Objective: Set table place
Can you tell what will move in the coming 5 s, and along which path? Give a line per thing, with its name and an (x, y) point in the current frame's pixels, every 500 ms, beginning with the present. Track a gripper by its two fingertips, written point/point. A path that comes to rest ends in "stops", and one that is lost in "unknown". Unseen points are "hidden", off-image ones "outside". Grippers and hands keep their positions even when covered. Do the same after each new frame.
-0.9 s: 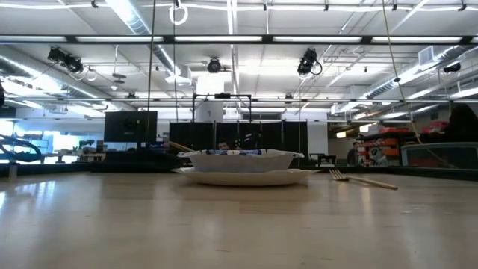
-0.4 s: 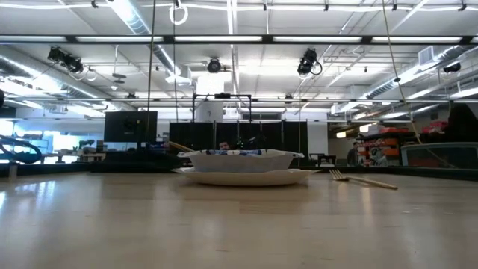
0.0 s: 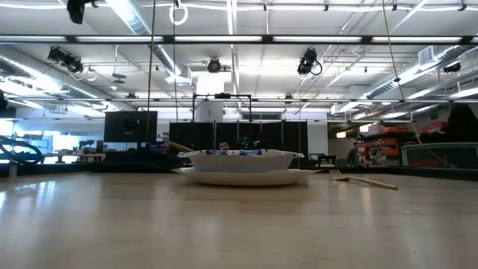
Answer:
robot's left gripper: outside (109, 15)/(109, 15) (125, 52)/(125, 52) (130, 69)/(129, 68) stops
robot's right gripper: outside outside outside (394, 5)/(394, 5) (397, 9)/(397, 9) (398, 16)/(396, 18) stops

